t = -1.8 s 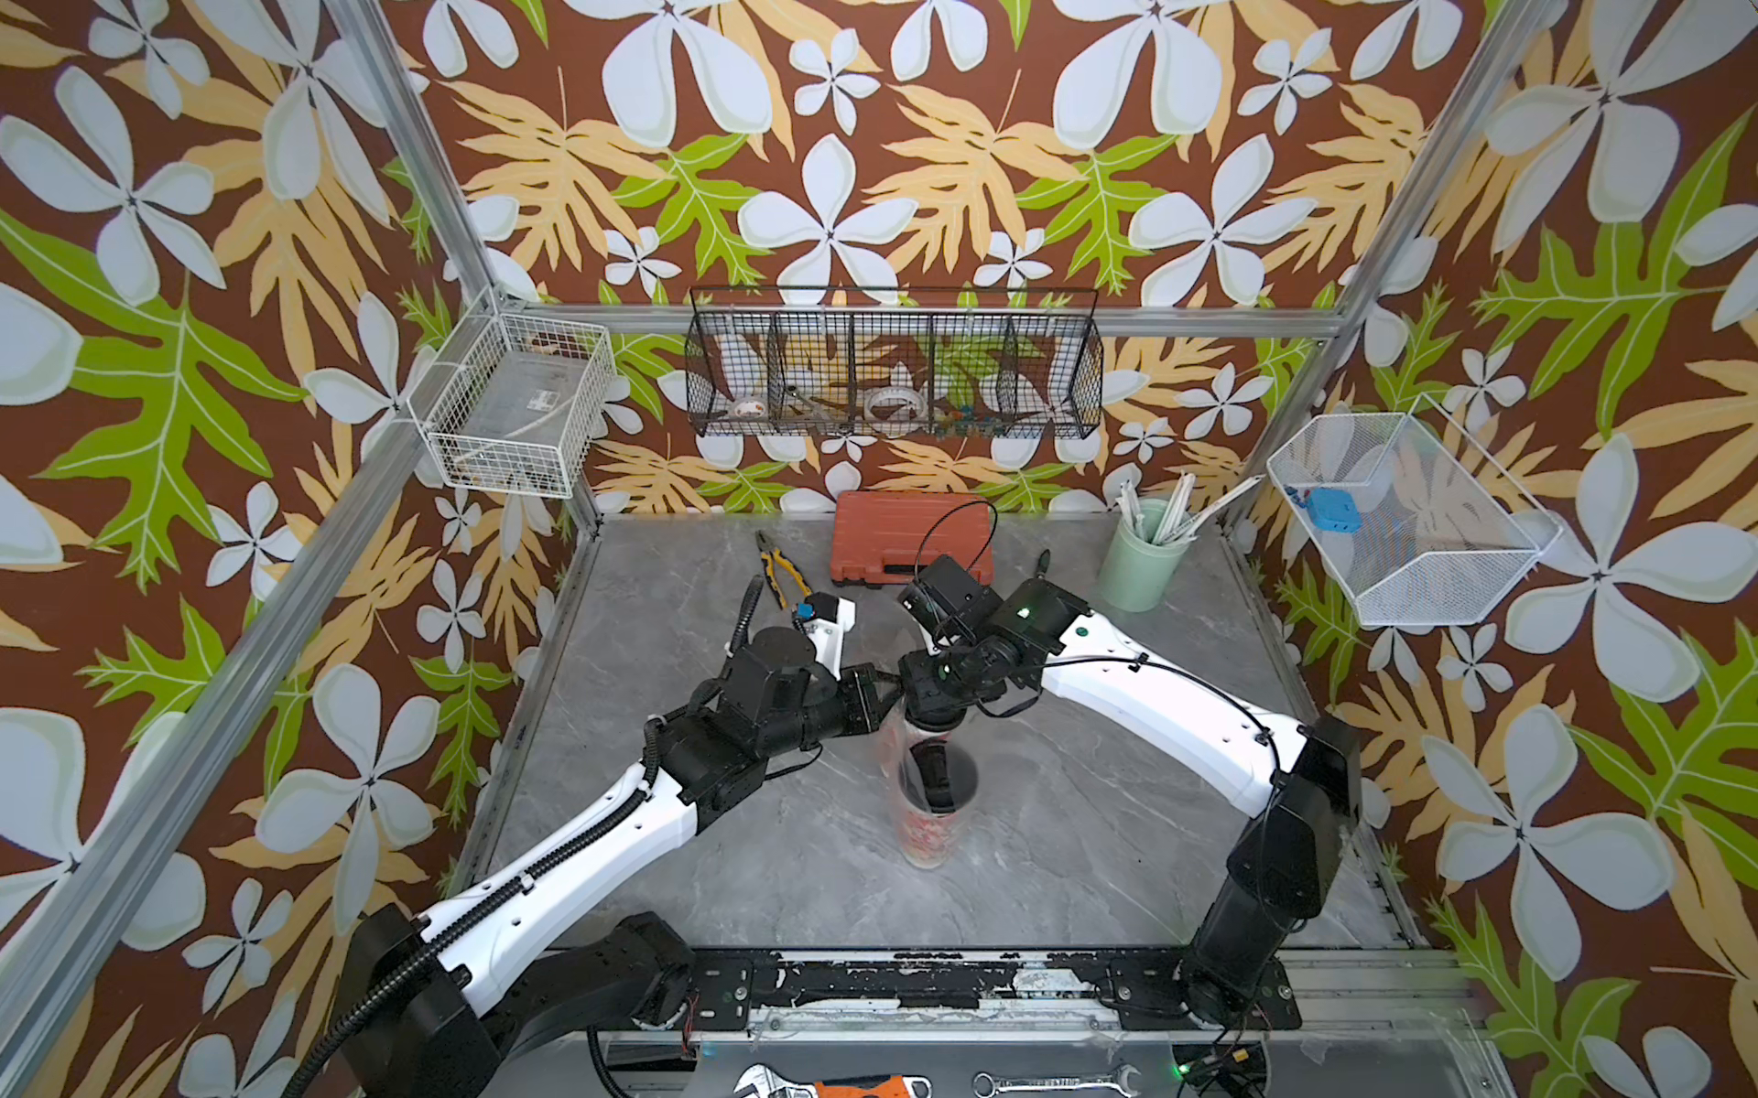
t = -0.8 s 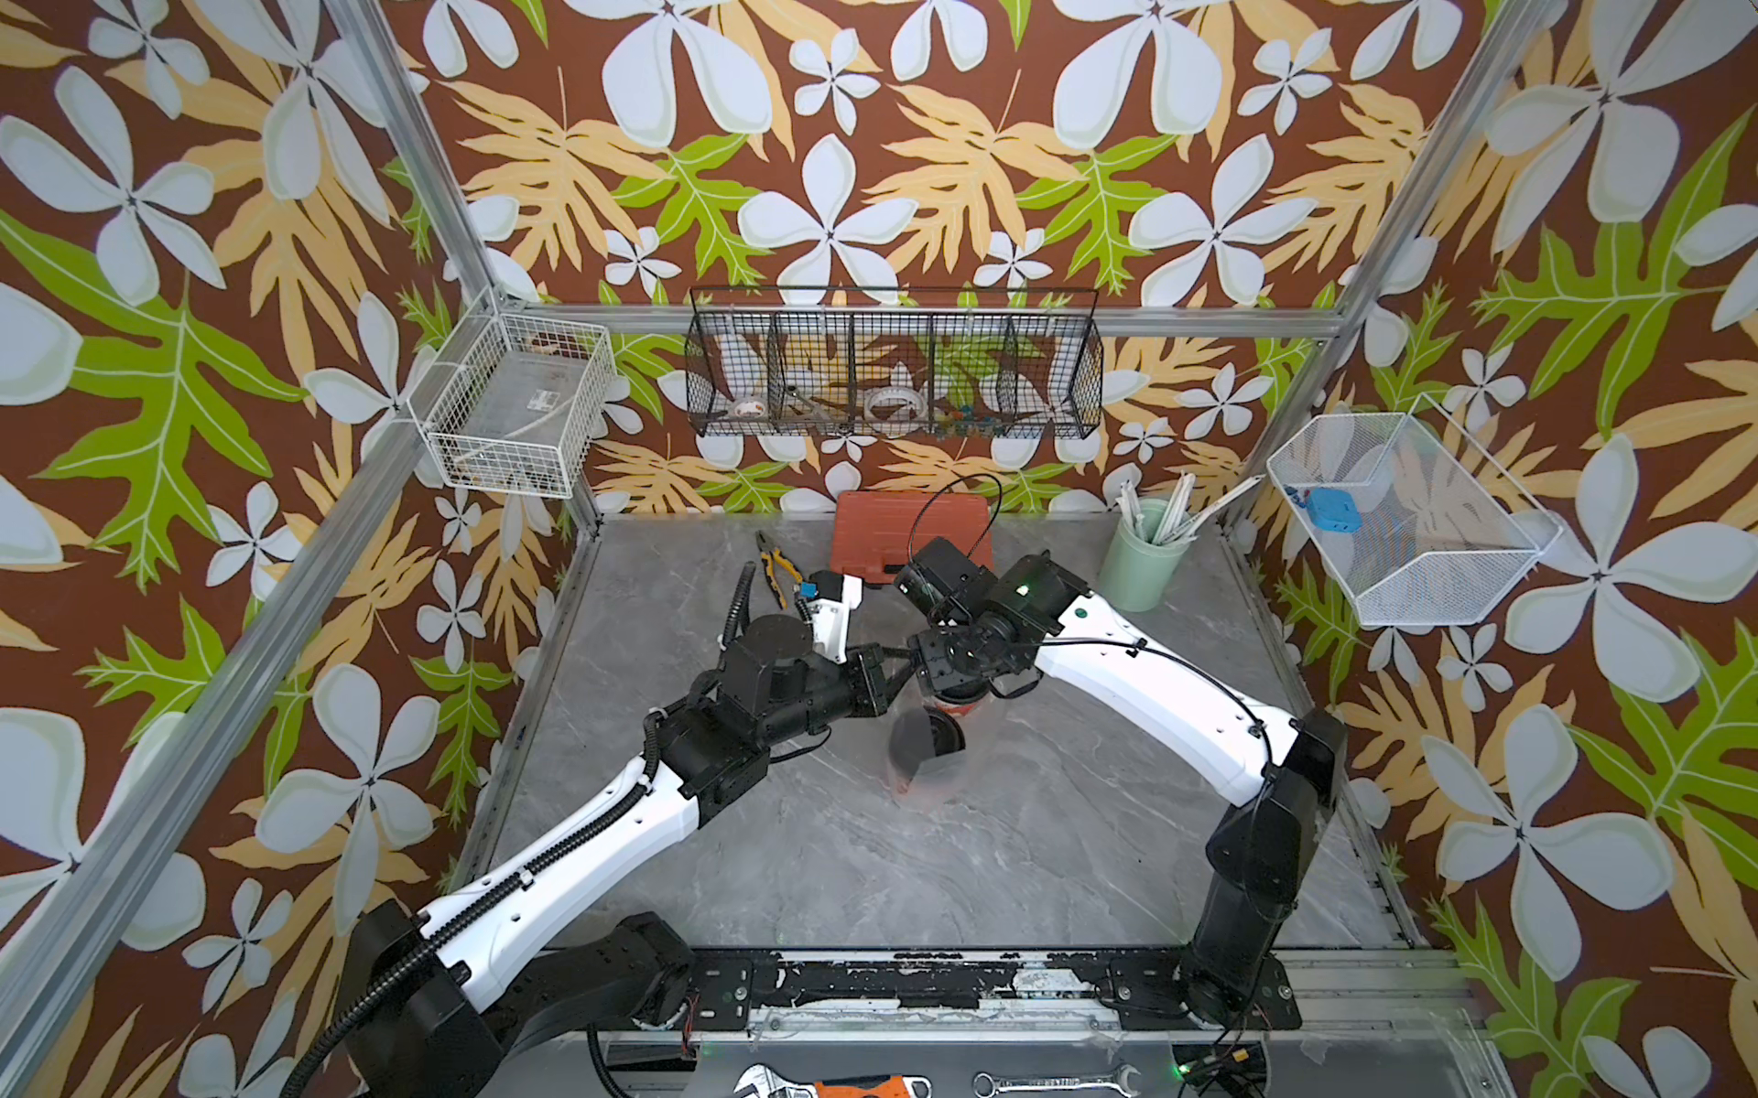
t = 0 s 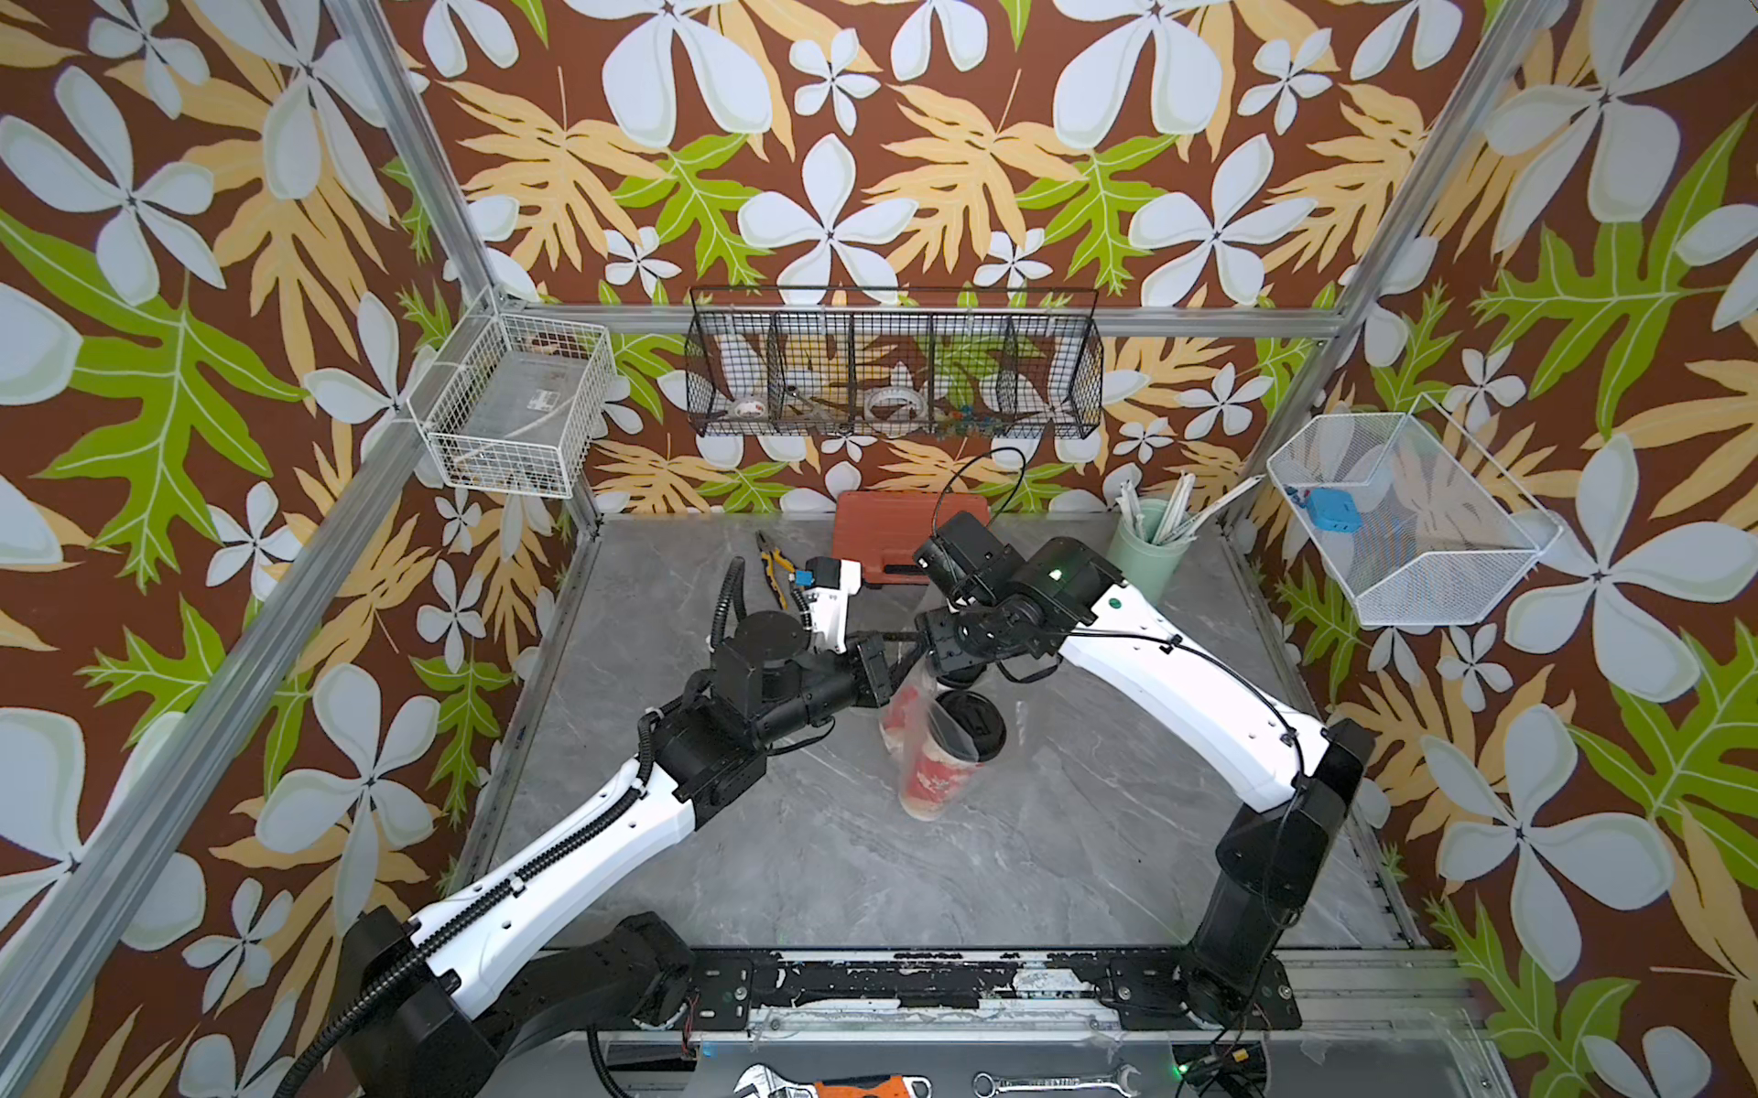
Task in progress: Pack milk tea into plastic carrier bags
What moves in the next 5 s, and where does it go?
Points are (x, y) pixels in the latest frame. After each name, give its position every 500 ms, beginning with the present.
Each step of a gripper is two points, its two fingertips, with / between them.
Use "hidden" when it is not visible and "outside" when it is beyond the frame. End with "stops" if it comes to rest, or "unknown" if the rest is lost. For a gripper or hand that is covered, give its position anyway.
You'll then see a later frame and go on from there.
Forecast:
milk tea cup with black lid: (948, 752) (915, 758) stops
robot's left gripper: (922, 643)/(924, 643) (889, 685)/(891, 685) (885, 683)/(886, 683) (872, 671)/(874, 670) (857, 664)/(859, 664) (852, 675)/(856, 674) stops
robot's right gripper: (927, 651)/(982, 638) (932, 660)/(970, 652) (941, 676)/(985, 669) (957, 668)/(960, 667) (961, 668)/(964, 667) (994, 595)/(1020, 595) (1158, 546)/(1184, 554) (1123, 516)/(1155, 521) (1126, 515)/(1148, 517) (1156, 498)/(1157, 498) (1223, 464)/(1224, 464)

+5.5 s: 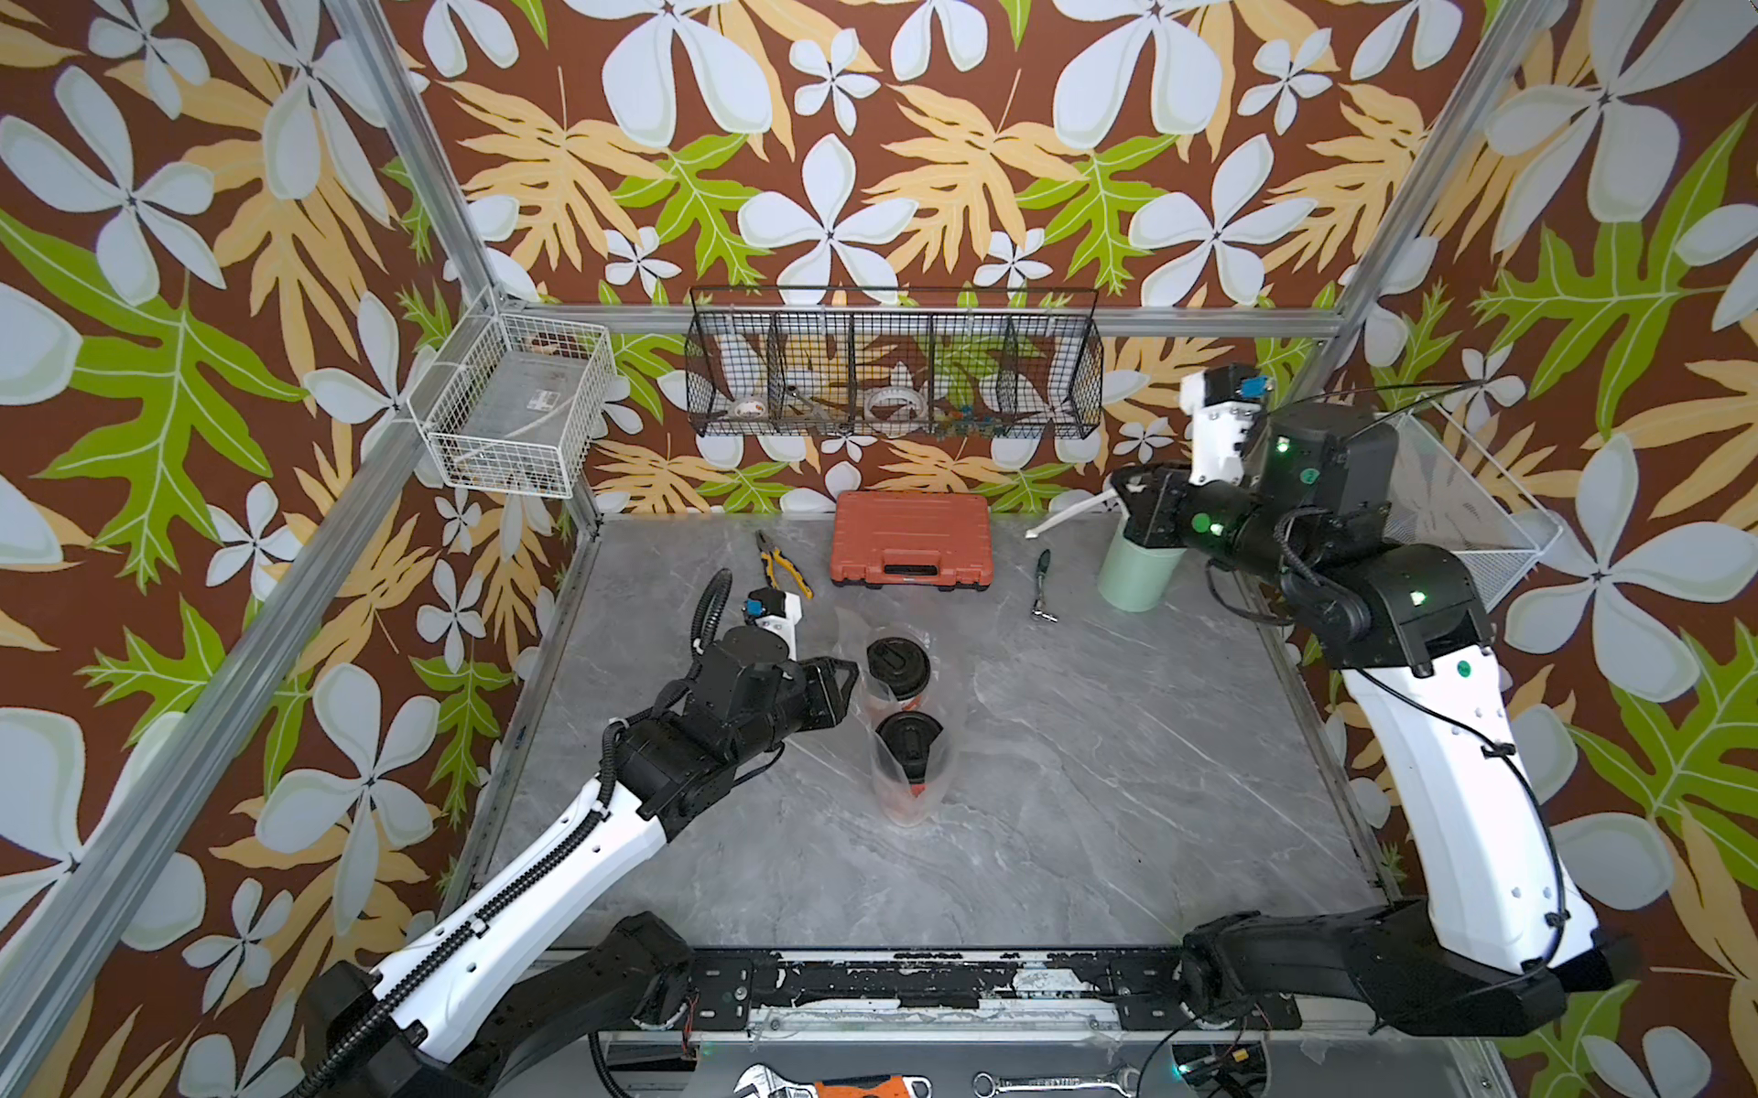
white wrapped straw: (1077, 511) (949, 565) (899, 601) (881, 630) (865, 659) (861, 667) stops
robot's left gripper: (831, 673)/(856, 668) (824, 644)/(850, 639) (846, 624)/(848, 624) (850, 627)/(852, 627) (853, 626)/(854, 626) (848, 626)/(852, 625) (833, 649)/(870, 645) (850, 685)/(868, 684) stops
robot's right gripper: (1110, 476)/(1112, 476) (958, 528)/(960, 527) (914, 561)/(916, 561) (880, 576)/(881, 576) (852, 634)/(853, 633) (858, 590)/(881, 583) (1045, 536)/(1072, 537) (1160, 531)/(1196, 539) (1133, 479)/(1164, 483) (1168, 473)/(1195, 480) (1207, 509)/(1234, 518)

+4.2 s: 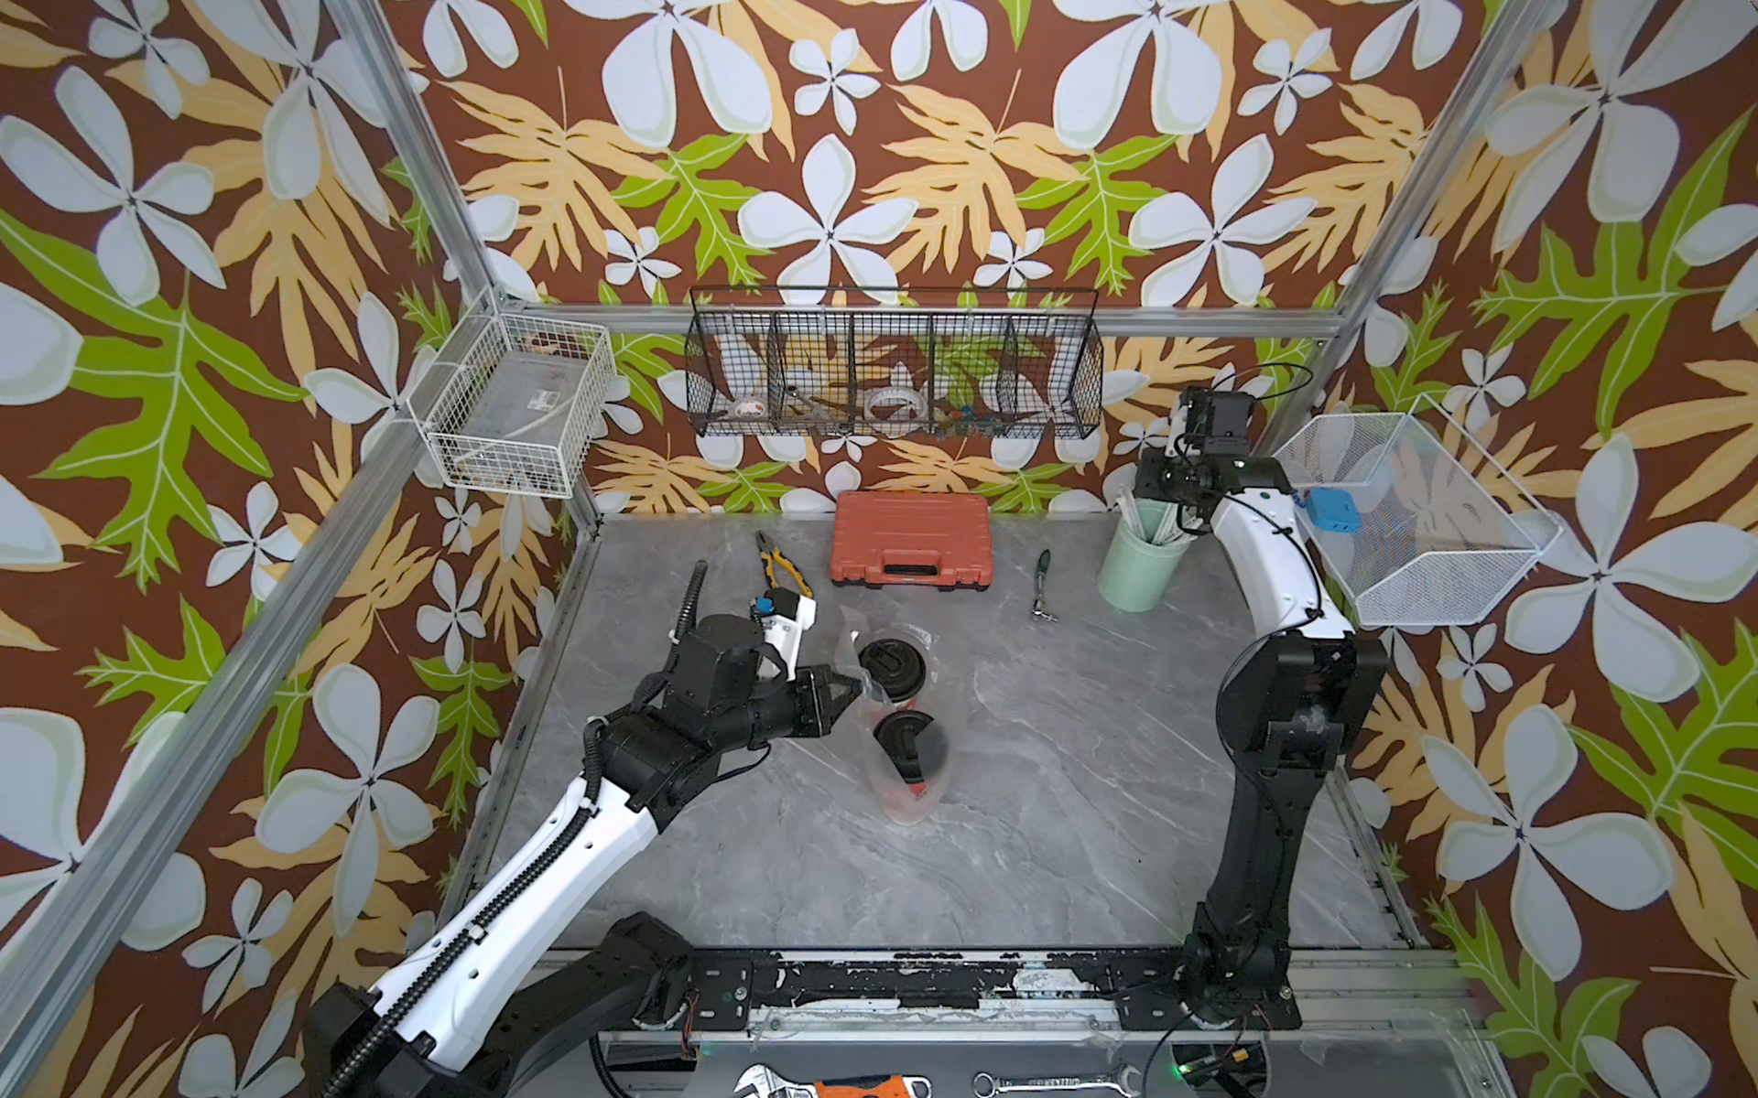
white wrapped straw: hidden hidden (1192, 522) hidden hidden (1189, 516) (1188, 506) (1102, 563) (945, 686) (934, 714) (921, 736)
robot's right gripper: (1140, 471)/(1170, 476) (1180, 484)/(1208, 492) (1204, 514)/(1227, 522) (1179, 528)/(1198, 536) (1174, 534)/(1179, 536) (1199, 510)/(1201, 511) (1246, 491)/(1247, 492) (1123, 519)/(1124, 519) (993, 655)/(994, 654) (968, 677)/(969, 677) (945, 712)/(946, 711)

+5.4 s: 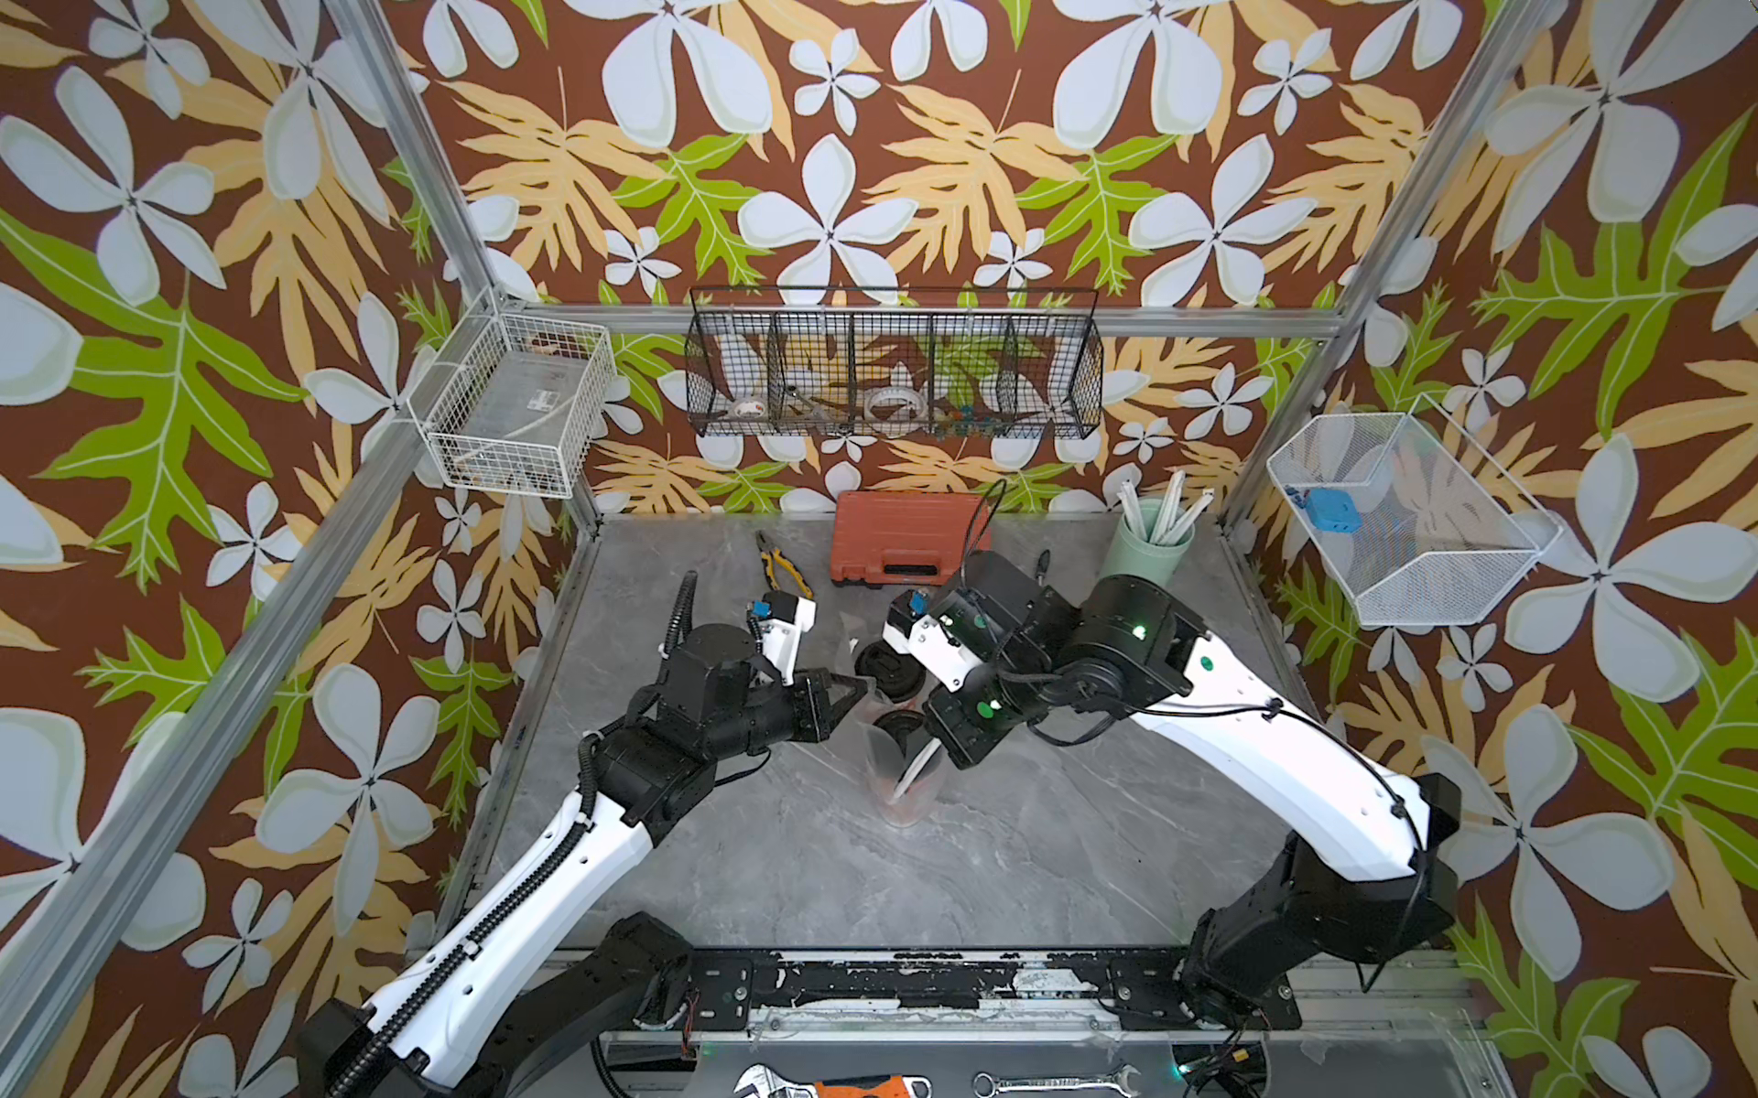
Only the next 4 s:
robot's left gripper: (864, 686)/(865, 686) (866, 687)/(867, 687) (860, 685)/(861, 685) (803, 631)/(841, 629) (674, 670)/(752, 653) (618, 726)/(690, 697) (631, 700)/(702, 679) (650, 672)/(720, 659) unknown
robot's right gripper: (927, 732)/(928, 731) (899, 768)/(912, 754) (892, 739)/(918, 714) (1020, 630)/(1072, 616) (1160, 669)/(1241, 682) (1156, 671)/(1229, 686) (1129, 679)/(1201, 688) (1130, 668)/(1202, 677) unknown

